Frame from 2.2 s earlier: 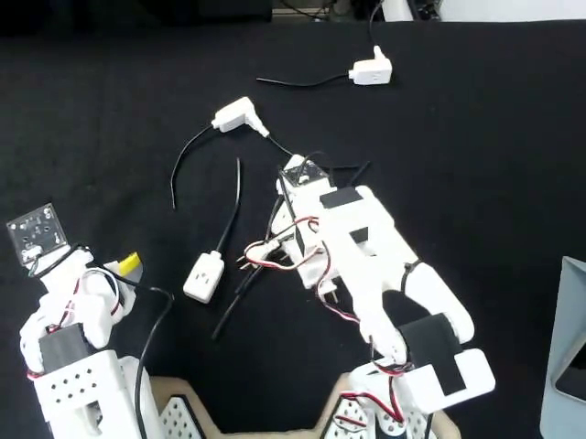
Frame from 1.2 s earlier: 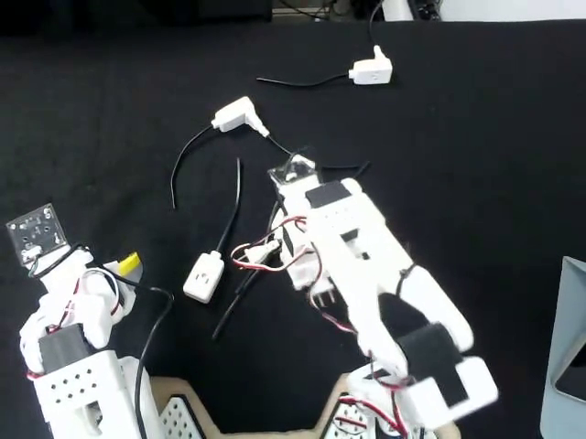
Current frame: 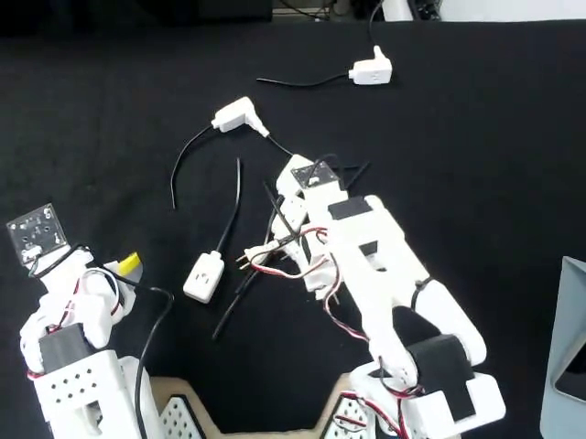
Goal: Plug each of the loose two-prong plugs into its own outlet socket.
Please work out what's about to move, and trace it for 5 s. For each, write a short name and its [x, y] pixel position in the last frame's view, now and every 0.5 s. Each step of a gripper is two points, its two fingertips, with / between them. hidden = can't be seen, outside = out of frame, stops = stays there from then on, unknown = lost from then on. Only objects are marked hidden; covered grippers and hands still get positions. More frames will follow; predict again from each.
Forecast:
white two-prong plug with black cord: [327, 286] [327, 286] hidden hidden [327, 293] hidden hidden hidden [264, 338] [267, 338] [272, 339]
left gripper: [136, 254]/[99, 271] [136, 254]/[99, 271] [136, 254]/[99, 271] [136, 254]/[99, 271] [136, 254]/[99, 271] [135, 251]/[96, 267] [154, 245]/[110, 257] [203, 238]/[150, 240] [253, 230]/[190, 223] [230, 223]/[168, 223] [189, 217]/[131, 228]
right gripper: [310, 275]/[332, 264] [311, 282]/[330, 273] [307, 280]/[326, 271] [300, 282]/[319, 273] [309, 280]/[327, 272] [309, 265]/[327, 256] [299, 254]/[316, 244] [277, 256]/[292, 242] [255, 258]/[268, 240] [261, 256]/[279, 239] [273, 252]/[299, 238]

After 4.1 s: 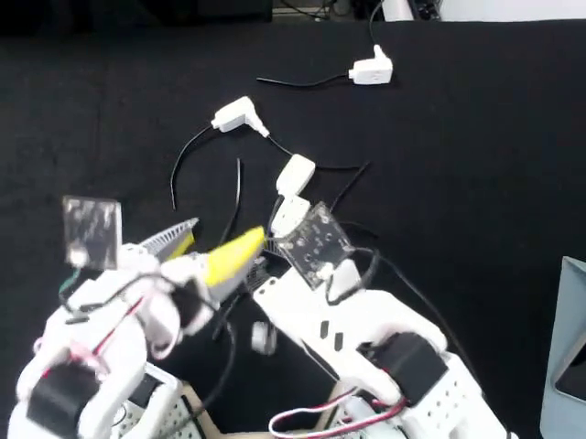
white two-prong plug with black cord: [264, 338] [268, 338] [273, 339] stops
white two-prong plug with black cord: hidden hidden hidden [258, 254] [258, 254] [258, 254] [255, 245] [251, 243] [246, 243] [249, 242] [259, 241]
white two-prong plug with black cord: hidden hidden hidden hidden hidden hidden hidden hidden hidden [325, 202] [309, 197]
left gripper: [263, 229]/[198, 219] [222, 222]/[160, 224] [180, 216]/[123, 229] [147, 210]/[93, 233] [147, 210]/[93, 233] [147, 210]/[93, 233] [147, 210]/[93, 233] [147, 210]/[93, 233] [152, 210]/[97, 232] [162, 207]/[106, 225] [186, 204]/[127, 213]
right gripper: [251, 259]/[264, 240] [263, 255]/[283, 239] [275, 252]/[303, 238] [283, 248]/[318, 237] [293, 244]/[330, 235] [296, 243]/[331, 236] [298, 238]/[325, 234] [301, 238]/[320, 235] [308, 227]/[326, 223] [316, 207]/[336, 201] [296, 202]/[316, 192]

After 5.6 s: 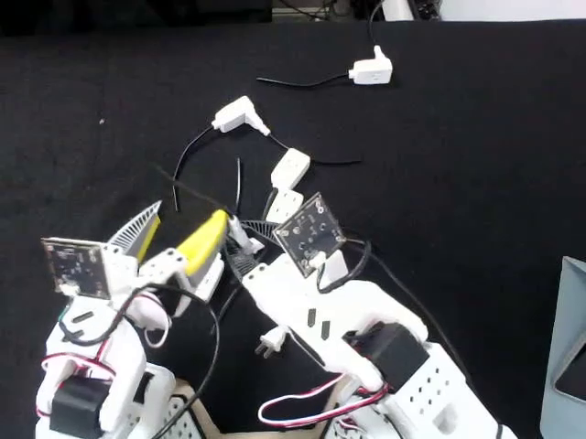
white outlet socket with black cord: [204, 277] [204, 277] [204, 277] [204, 277] [204, 277] hidden [204, 277] [204, 277] [204, 277] [204, 277] [191, 272]
white two-prong plug with black cord: [240, 234] [238, 241] [286, 224] [322, 208] [329, 205] stops
left gripper: [223, 211]/[161, 201] [248, 241]/[182, 214] [183, 207]/[116, 209] [224, 280]/[170, 267] [232, 296]/[182, 280] [242, 304]/[191, 285] [219, 293]/[172, 279] [201, 261]/[157, 253] [210, 268]/[168, 258] [227, 278]/[184, 266] [214, 275]/[172, 263]
right gripper: [227, 240]/[243, 222] [227, 245]/[240, 228] [276, 227]/[293, 215] [310, 208]/[330, 203] [317, 204]/[338, 200] stops

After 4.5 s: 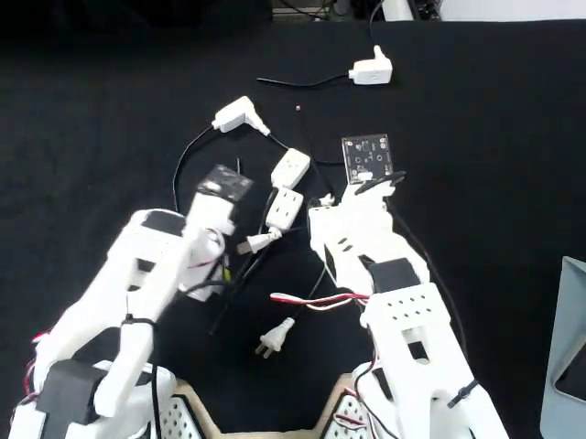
white outlet socket with black cord: [204, 277] [191, 272] [178, 267] [177, 264] [195, 266] [205, 262] [205, 262] [205, 262] [205, 262] [205, 262] hidden
white two-prong plug with black cord: [329, 205] [329, 206] [329, 206] [329, 207] [329, 207] [329, 207] [273, 226] [223, 237] [214, 241] [203, 253] [199, 263]
left gripper: [227, 278]/[184, 266] [214, 275]/[172, 263] [201, 272]/[160, 261] [199, 271]/[161, 258] [215, 273]/[180, 256] [223, 265]/[180, 252] [185, 264]/[139, 260] [156, 260]/[110, 266] stops
right gripper: [317, 204]/[338, 200] [317, 205]/[338, 201] [317, 206]/[338, 202] [317, 207]/[338, 203] [318, 207]/[339, 203] [318, 207]/[339, 203] [262, 230]/[279, 218] [213, 244]/[229, 229] [205, 250]/[220, 234] [196, 261]/[210, 245] [193, 270]/[206, 255]

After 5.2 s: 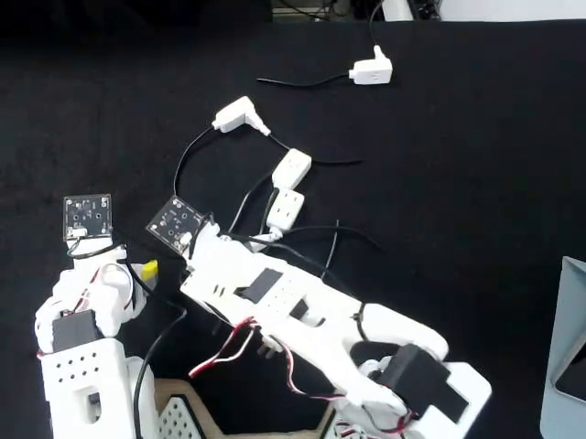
white two-prong plug with black cord: [260, 241] [260, 241] [260, 241] [260, 241] [260, 241] [260, 241] [260, 241] [260, 241] [259, 243] [253, 249] [276, 259]
white two-prong plug with black cord: [198, 267] [210, 214] [222, 160] [273, 114] hidden [290, 99] stops
right gripper: [192, 274]/[205, 259] [205, 223]/[219, 207] [217, 171]/[233, 156] [265, 121]/[283, 110] [308, 108]/[328, 102] [302, 113]/[331, 108] [281, 152]/[316, 148] [259, 206]/[295, 203] [264, 217]/[297, 217] [266, 216]/[293, 217] [275, 210]/[302, 207]

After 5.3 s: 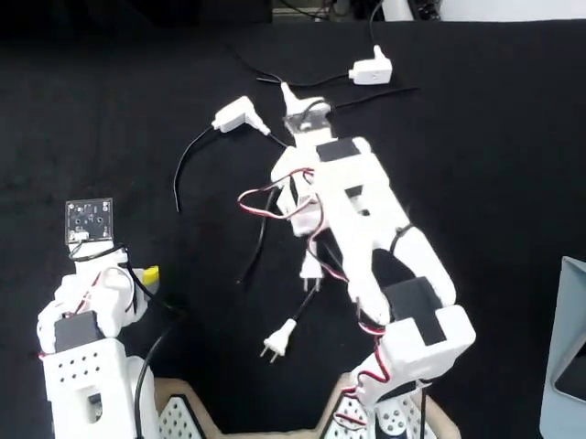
white outlet socket with black cord: [289, 203] [292, 218] stops
white two-prong plug with black cord: [311, 267] [327, 279] [327, 281] [327, 282] [325, 284] [324, 285] [327, 289] [331, 292] [330, 263] [307, 245] [279, 248]
left gripper: [157, 268]/[114, 274] [158, 269]/[114, 275] [158, 269]/[115, 276] [158, 269]/[115, 276] [158, 269]/[115, 276] [158, 269]/[115, 276] [158, 269]/[115, 276] [158, 269]/[115, 276] [158, 263]/[114, 271] [172, 238]/[124, 245] [191, 209]/[138, 215]
right gripper: [293, 211]/[320, 204] [297, 230]/[324, 217] [304, 251]/[332, 239] [308, 265]/[335, 254] [308, 265]/[333, 253] [306, 272]/[329, 260] [313, 279]/[333, 268] [319, 279]/[338, 269] [319, 258]/[338, 250] [295, 249]/[316, 238] [266, 252]/[287, 239]

